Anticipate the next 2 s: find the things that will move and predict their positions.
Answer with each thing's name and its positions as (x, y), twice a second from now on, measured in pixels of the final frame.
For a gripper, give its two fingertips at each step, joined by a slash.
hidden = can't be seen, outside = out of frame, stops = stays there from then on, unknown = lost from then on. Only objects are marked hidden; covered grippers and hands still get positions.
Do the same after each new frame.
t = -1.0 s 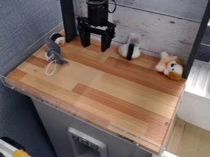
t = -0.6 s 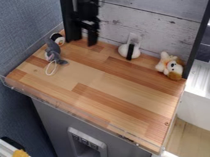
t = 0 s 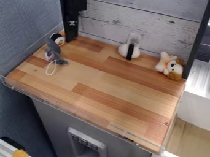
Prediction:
black robot gripper: (70, 31)/(72, 40) (72, 33)/(70, 42) (65, 35)/(68, 45) (67, 40)/(68, 50) (70, 45)/(67, 55)

